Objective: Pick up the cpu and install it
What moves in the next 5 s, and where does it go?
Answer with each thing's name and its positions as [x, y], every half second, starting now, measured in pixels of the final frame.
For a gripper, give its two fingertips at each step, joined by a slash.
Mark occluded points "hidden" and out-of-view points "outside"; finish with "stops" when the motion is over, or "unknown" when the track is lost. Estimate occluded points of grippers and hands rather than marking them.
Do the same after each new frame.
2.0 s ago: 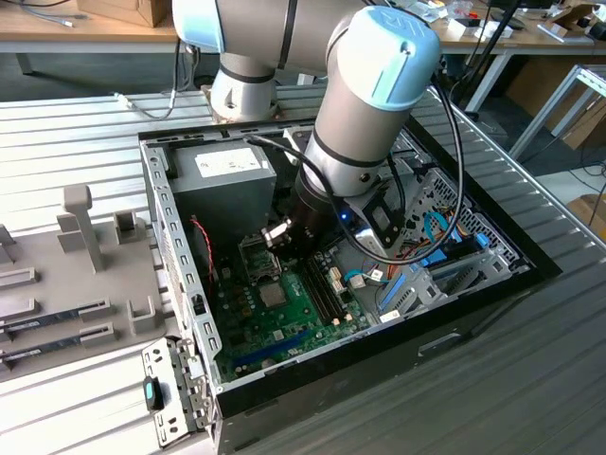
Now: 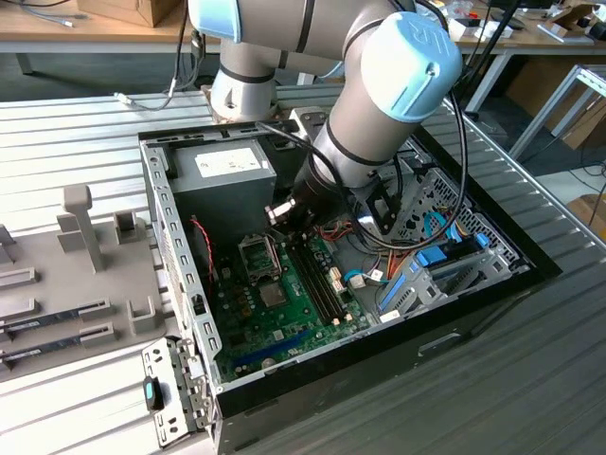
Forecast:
gripper: [291, 238]/[291, 238] [291, 237]/[291, 237] [296, 237]/[295, 237] [294, 238]/[294, 238] [293, 237]/[293, 237] [290, 229]/[290, 229] [287, 226]/[287, 226] [285, 227]/[285, 227] [283, 227]/[283, 227] [280, 223]/[280, 223] [278, 225]/[278, 225]

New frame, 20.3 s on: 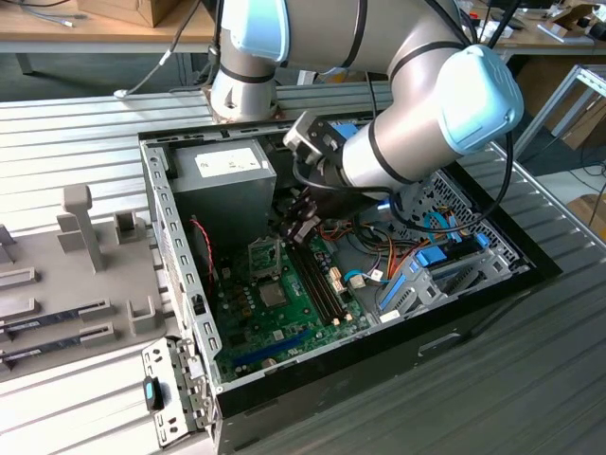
gripper: [279, 228]/[278, 228] [280, 231]/[280, 232] [281, 233]/[281, 233] [282, 235]/[282, 235] [282, 236]/[282, 236] [283, 236]/[282, 236] [283, 236]/[283, 237] [283, 237]/[283, 237] stops

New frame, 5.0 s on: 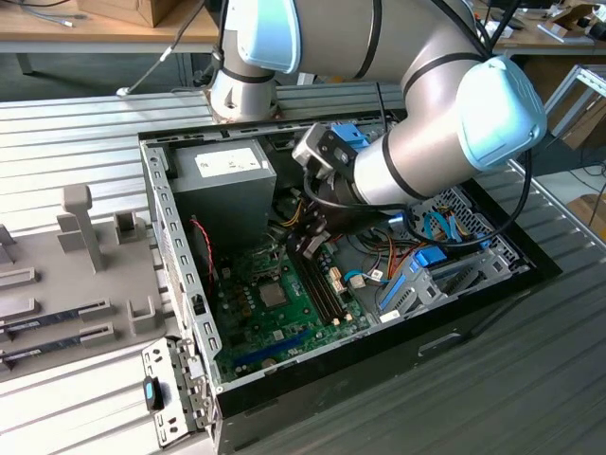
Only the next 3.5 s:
metal CPU socket load plate: [266, 266] [267, 268] [268, 278] [271, 294] stops

